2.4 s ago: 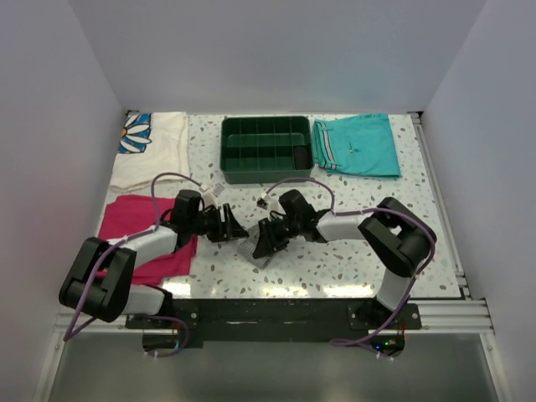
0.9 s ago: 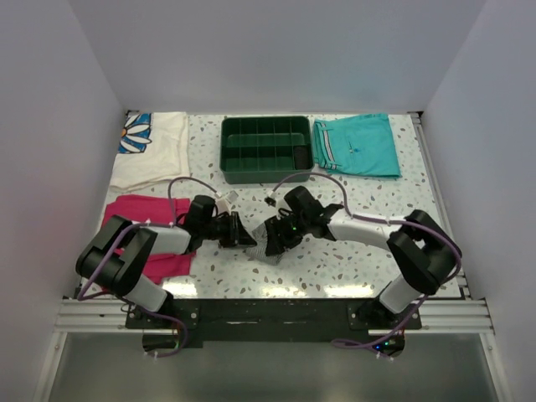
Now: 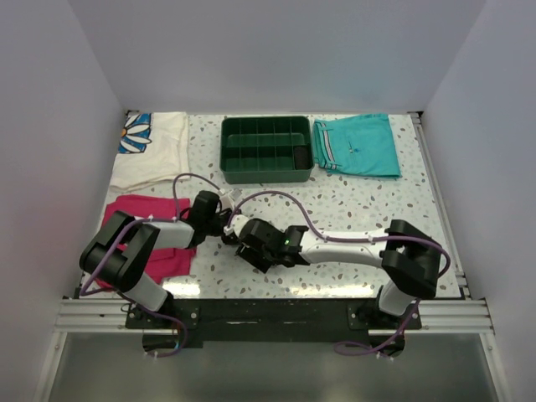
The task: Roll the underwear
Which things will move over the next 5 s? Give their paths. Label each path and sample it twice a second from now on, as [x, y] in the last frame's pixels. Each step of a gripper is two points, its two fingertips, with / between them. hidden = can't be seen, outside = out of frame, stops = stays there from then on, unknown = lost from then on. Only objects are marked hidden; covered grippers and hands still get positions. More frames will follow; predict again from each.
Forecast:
grey striped underwear: hidden [266, 240] [266, 240] [267, 240] [268, 241] hidden [270, 255] [262, 250] [253, 240] [250, 231] [250, 231]
robot's left gripper: [256, 242]/[257, 241] [257, 241]/[258, 241] [257, 240]/[259, 239] [247, 226]/[255, 224] [241, 222]/[250, 220] [238, 225]/[247, 222] [237, 228]/[246, 225] [237, 227]/[246, 225] [231, 222]/[240, 219] [227, 221]/[236, 218] [232, 226]/[241, 223]
robot's right gripper: [258, 260]/[267, 245] [261, 261]/[270, 247] [265, 257]/[270, 250] [265, 257]/[271, 251] [264, 262]/[270, 256] [258, 263]/[263, 258] [263, 262]/[269, 260] [262, 257]/[268, 256] [246, 240]/[250, 238] stops

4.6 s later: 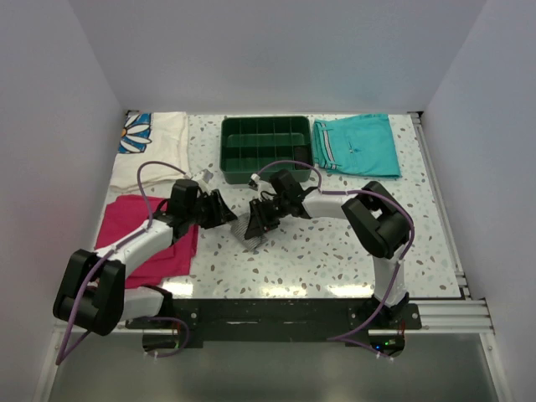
robot's left gripper: [227, 220]/[236, 217] [233, 228]/[242, 226] [236, 228]/[244, 226] [240, 230]/[247, 228] [243, 230]/[250, 228] [244, 229]/[252, 227] [244, 229]/[252, 227] [244, 229]/[252, 228] [243, 229]/[252, 227] [233, 221]/[246, 218] [226, 219]/[240, 215]
robot's right gripper: [248, 240]/[252, 239] [248, 240]/[252, 239] [250, 240]/[253, 239] [255, 240]/[261, 237] [260, 238]/[269, 233] [253, 250]/[261, 238] [253, 244]/[262, 231] [253, 246]/[261, 235] stops

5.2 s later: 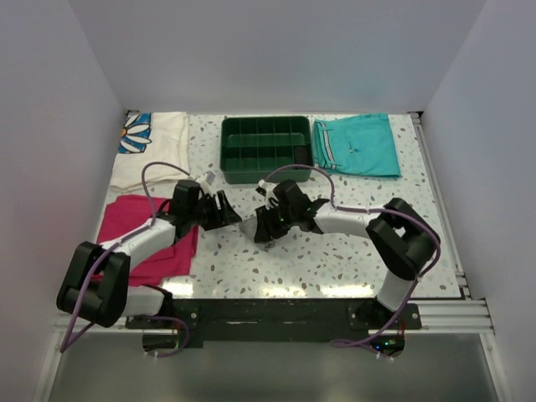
robot's left gripper: [228, 223]/[241, 219] [233, 224]/[245, 222] [238, 234]/[250, 230] [240, 229]/[252, 225] [248, 226]/[251, 225] [250, 226]/[253, 225] stops

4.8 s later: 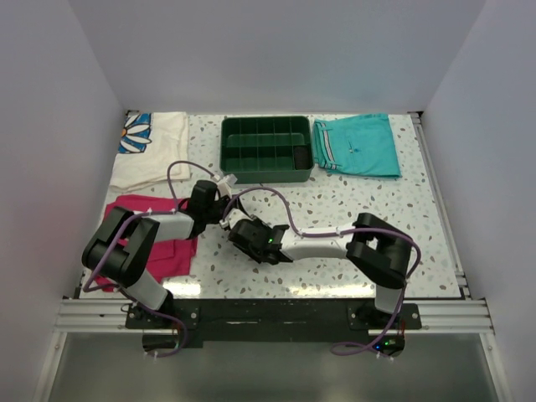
grey striped underwear: hidden hidden hidden hidden [278, 204] [284, 175] [287, 153] [287, 151] [290, 157] [289, 159] [285, 160]
robot's left gripper: [253, 225]/[256, 224] [248, 225]/[257, 223] [240, 219]/[251, 217] [235, 221]/[247, 218] [235, 223]/[246, 221] [236, 224]/[247, 222] [233, 224]/[252, 222] [232, 227]/[252, 225] stops
robot's right gripper: [258, 249]/[268, 237] [261, 247]/[268, 240] [268, 245]/[275, 239] [280, 237]/[287, 233] [279, 218]/[287, 215] [292, 173]/[301, 171] [291, 158]/[299, 156] [289, 151]/[297, 149] [289, 157]/[297, 156] [287, 160]/[295, 158] [277, 164]/[285, 161]

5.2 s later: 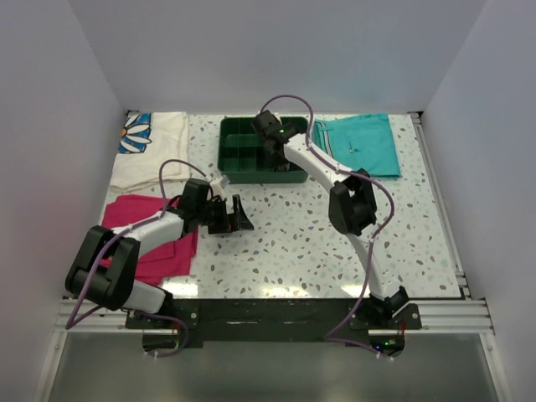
grey striped underwear: [284, 161] hidden [287, 165] [288, 168] stops
green divided tray: [264, 150] [265, 151] [269, 156] stops
robot's right gripper: [278, 165]/[286, 162] [282, 169]/[289, 168] [287, 172]/[295, 170] [287, 179]/[294, 178] [287, 182]/[295, 180] [284, 178]/[297, 175] [288, 168]/[300, 166] [293, 170]/[293, 170] [294, 179]/[294, 179] [289, 165]/[289, 165] [283, 166]/[284, 166]

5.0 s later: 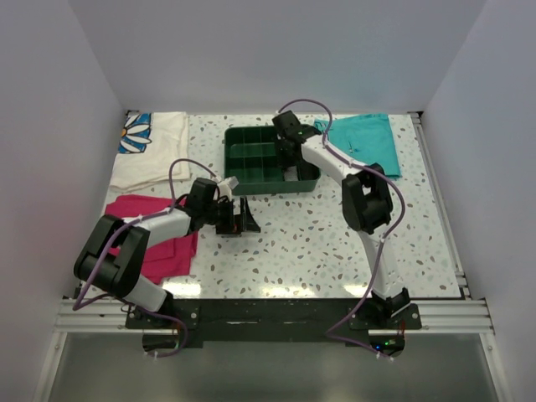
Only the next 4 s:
robot's left gripper: [241, 232]/[260, 230] [241, 232]/[260, 230] [241, 232]/[259, 230] [240, 232]/[259, 230] [239, 232]/[258, 230] [239, 224]/[258, 223] [234, 209]/[256, 209] [223, 200]/[247, 201] [221, 197]/[246, 199]
robot's right gripper: [284, 166]/[284, 166] [283, 158]/[284, 158] [285, 155]/[286, 155] [282, 165]/[282, 165] [282, 146]/[288, 145] [291, 169]/[307, 166] [287, 200]/[305, 196] [280, 201]/[300, 198] [274, 191]/[295, 188]

